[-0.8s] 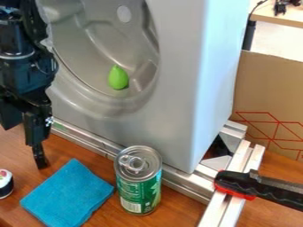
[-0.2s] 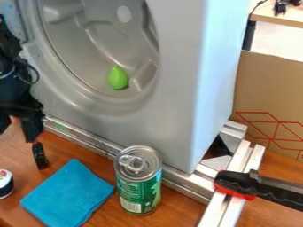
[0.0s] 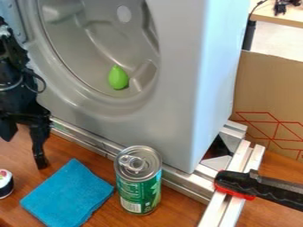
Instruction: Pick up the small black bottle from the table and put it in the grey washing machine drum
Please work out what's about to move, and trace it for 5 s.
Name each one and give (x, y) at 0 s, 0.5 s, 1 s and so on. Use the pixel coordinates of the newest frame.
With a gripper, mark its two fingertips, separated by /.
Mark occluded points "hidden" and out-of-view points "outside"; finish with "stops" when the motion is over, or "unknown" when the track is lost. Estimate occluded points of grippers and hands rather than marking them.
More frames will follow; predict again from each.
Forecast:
small black bottle with red cap: (40, 155) (40, 155) (40, 155) (40, 155) (36, 153) (42, 110) (66, 65) (81, 59) (89, 74) (95, 73) (97, 74)
black robot gripper: (7, 141)/(38, 144) (6, 144)/(38, 146) (11, 148)/(41, 149) (19, 153)/(42, 153) (22, 154)/(37, 154) (30, 109)/(42, 113) (53, 63)/(65, 68) (70, 57)/(81, 62) (80, 72)/(89, 76) (84, 72)/(95, 76) (81, 74)/(97, 80)

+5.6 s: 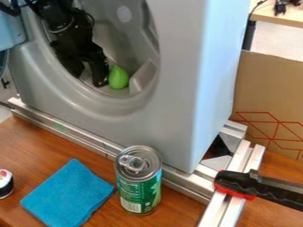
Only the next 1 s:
black robot gripper: (77, 78)/(99, 83) (56, 79)/(80, 85) (22, 98)/(47, 108)

